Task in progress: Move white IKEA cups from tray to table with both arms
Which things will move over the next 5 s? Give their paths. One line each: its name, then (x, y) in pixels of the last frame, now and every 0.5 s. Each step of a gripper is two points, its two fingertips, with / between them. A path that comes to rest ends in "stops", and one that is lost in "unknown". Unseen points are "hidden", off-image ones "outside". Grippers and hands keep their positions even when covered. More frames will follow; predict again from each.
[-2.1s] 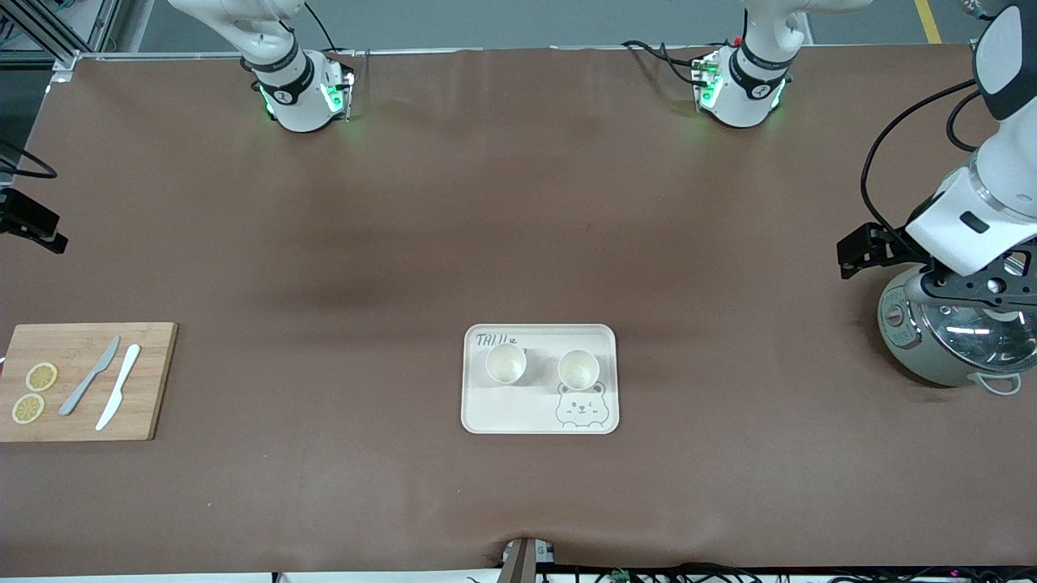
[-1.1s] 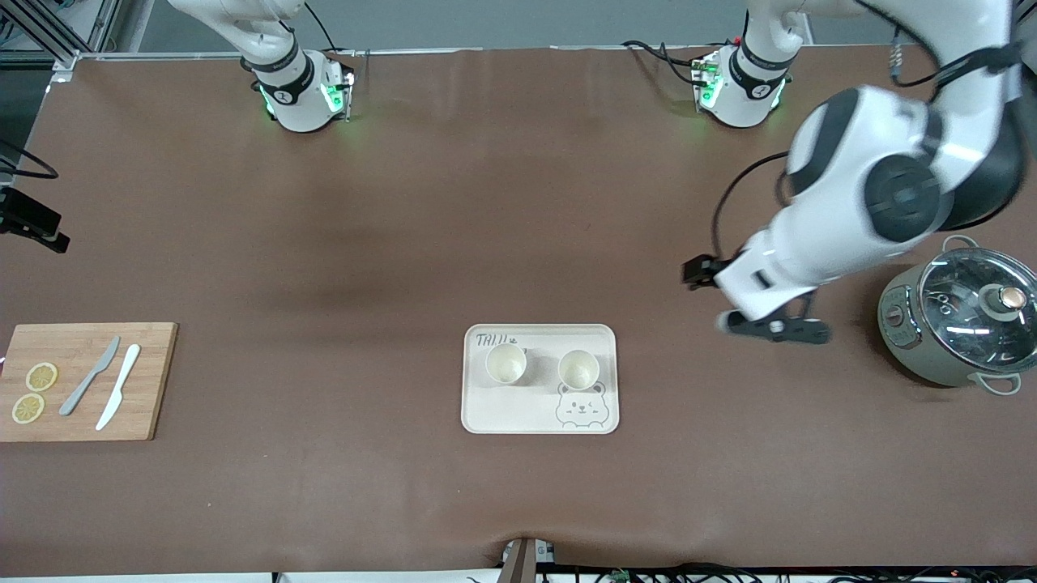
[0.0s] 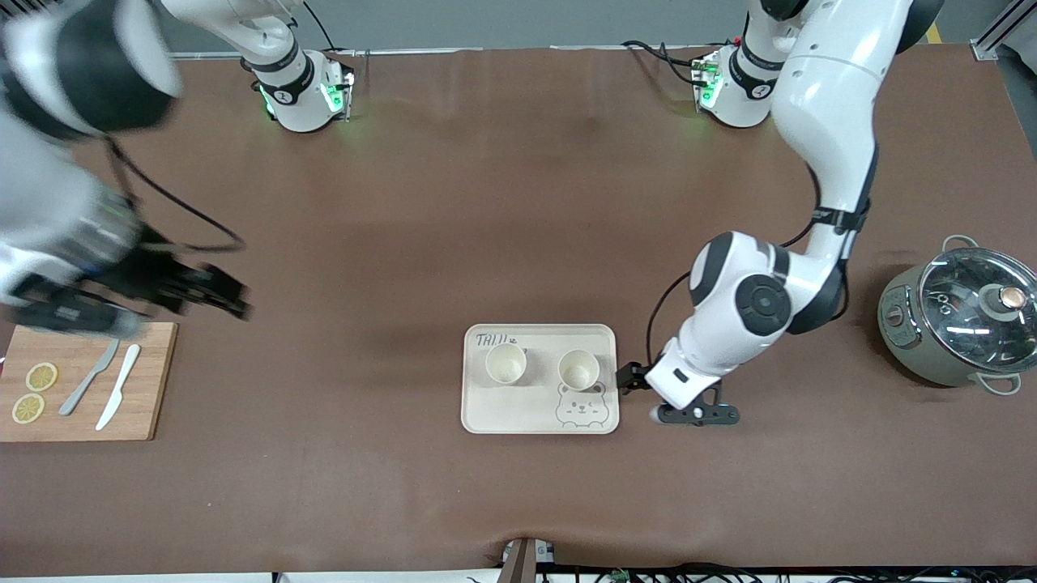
white cup: (506, 363) (506, 363) (506, 363) (506, 363) (506, 363) (506, 363) (505, 362) (494, 362) (447, 364) (313, 339) (231, 336)
white cup: (578, 369) (578, 369) (578, 369) (578, 369) (580, 369) (595, 361) (656, 324) (706, 276) (742, 263) (753, 271) (747, 279)
robot's left gripper: (627, 389)/(674, 391) (563, 365)/(608, 366) (570, 365)/(613, 364) (573, 368)/(616, 367) (590, 370)/(607, 368) (603, 367)/(605, 367) (671, 324)/(673, 323) (725, 273)/(727, 273) (759, 264)/(761, 264) (763, 278)/(765, 278) (757, 285)/(759, 285)
robot's right gripper: (178, 305)/(237, 309) (390, 349)/(441, 355) (440, 351)/(488, 357) (450, 357)/(495, 361) (461, 357)/(505, 361) (466, 359)/(509, 363) (479, 363)/(500, 365) (491, 363)/(492, 363) (444, 370)/(446, 370) (289, 341)/(291, 341) (210, 342)/(212, 342)

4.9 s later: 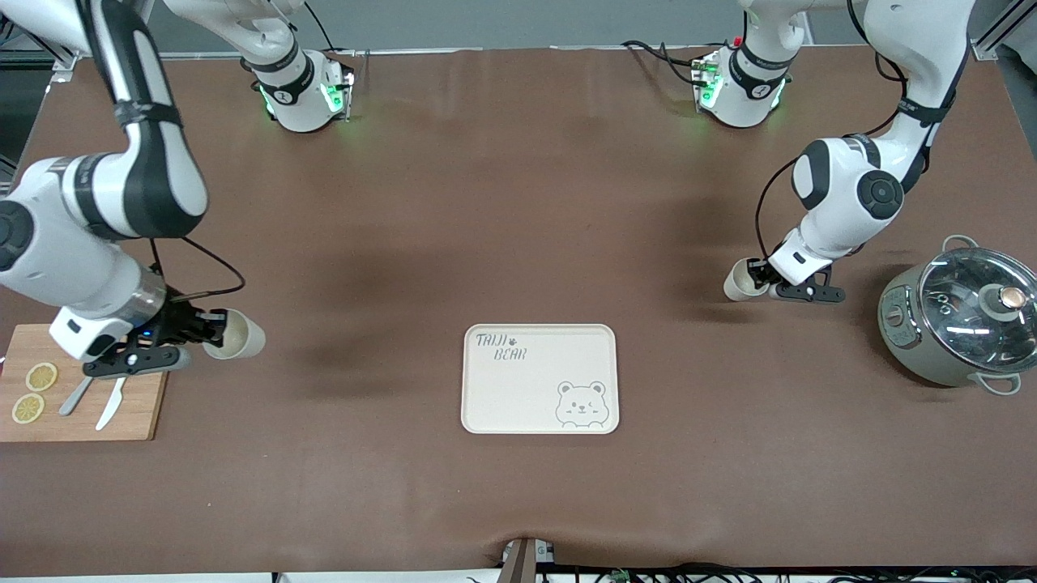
white cup: (235, 335) (210, 339) (228, 343) (239, 351) (249, 356) stops
robot's left gripper: (757, 285)/(759, 285) (743, 284)/(766, 287) (740, 261)/(782, 268) (752, 254)/(796, 261) (785, 285)/(835, 287) (833, 300)/(890, 297) (852, 273)/(915, 271) (841, 263)/(907, 265) (841, 249)/(910, 258) stops
robot's right gripper: (218, 342)/(220, 341) (193, 347)/(194, 346) (211, 351)/(213, 351) (224, 360)/(226, 360) (235, 364)/(236, 364) (238, 364)/(239, 364) (227, 367)/(248, 363) (171, 358)/(218, 346) outside/(70, 245) outside/(61, 236) outside/(68, 250)

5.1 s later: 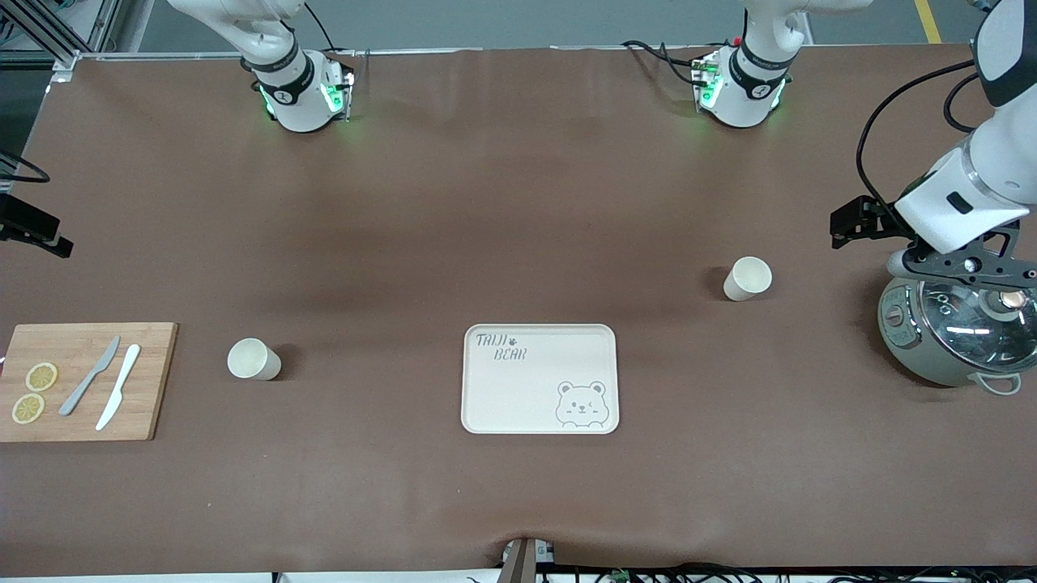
robot's left gripper: (837, 243)/(905, 253) (839, 243)/(907, 253) (847, 244)/(916, 253) (848, 244)/(917, 253) (855, 244)/(924, 252) (854, 243)/(924, 251) (853, 241)/(923, 248) (860, 240)/(930, 246) stops

